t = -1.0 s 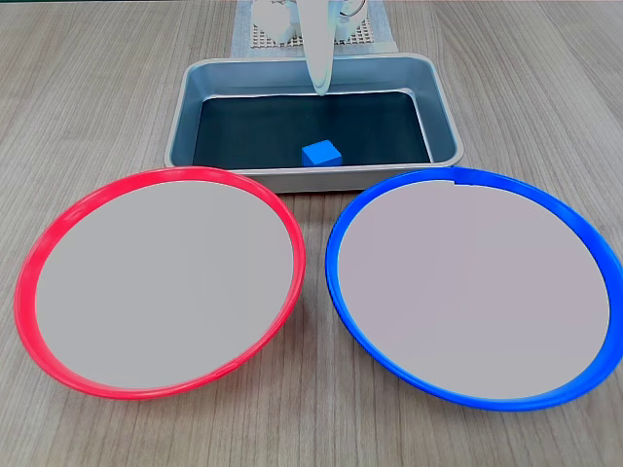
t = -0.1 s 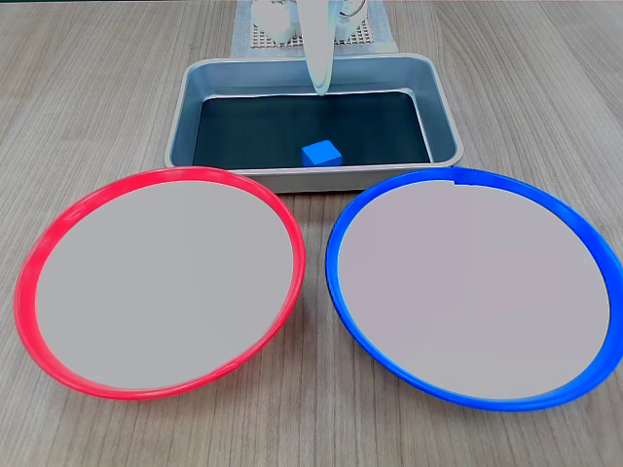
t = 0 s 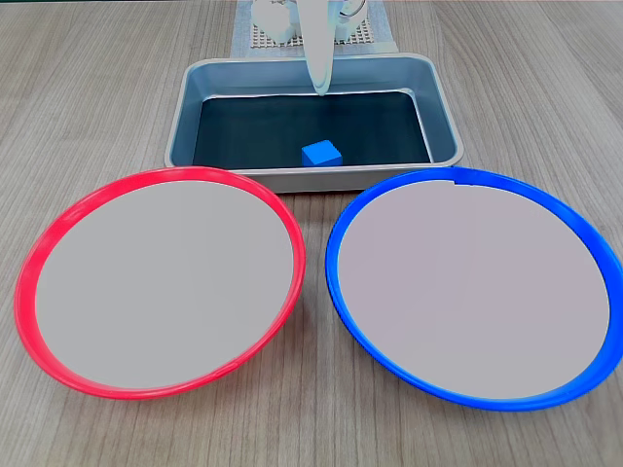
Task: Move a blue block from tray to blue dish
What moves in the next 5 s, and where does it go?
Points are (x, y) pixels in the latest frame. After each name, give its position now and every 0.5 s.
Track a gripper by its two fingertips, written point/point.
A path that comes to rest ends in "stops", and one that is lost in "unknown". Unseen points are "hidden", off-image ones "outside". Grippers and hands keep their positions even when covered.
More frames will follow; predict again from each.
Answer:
blue block: (321, 157) (321, 157) (321, 157) (321, 157) (321, 157) (343, 128) (371, 91) (423, 170) (492, 326) (483, 316) (477, 307)
white robot gripper: (320, 94)/(323, 91) (290, 46)/(298, 42) (253, 45)/(293, 42) (268, 132)/(318, 108) (294, 161)/(346, 136) (321, 138)/(371, 120) (347, 107)/(394, 96) (383, 165)/(457, 158) (426, 282)/(546, 278) (366, 168)/(421, 165) (308, 75)/(311, 72)

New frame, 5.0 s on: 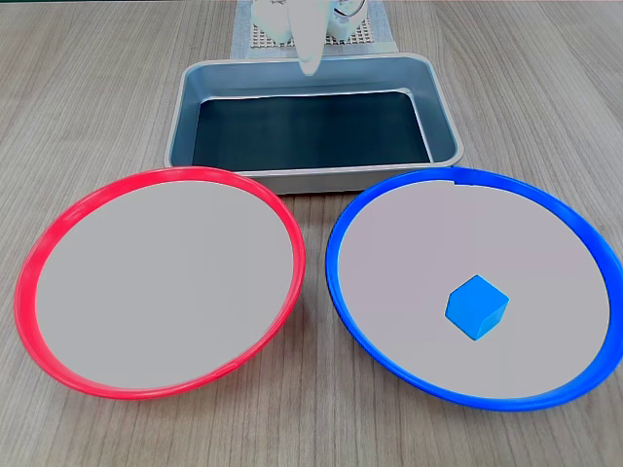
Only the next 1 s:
white robot gripper: (308, 75)/(311, 72) (306, 91)/(310, 89) (307, 94)/(311, 91)

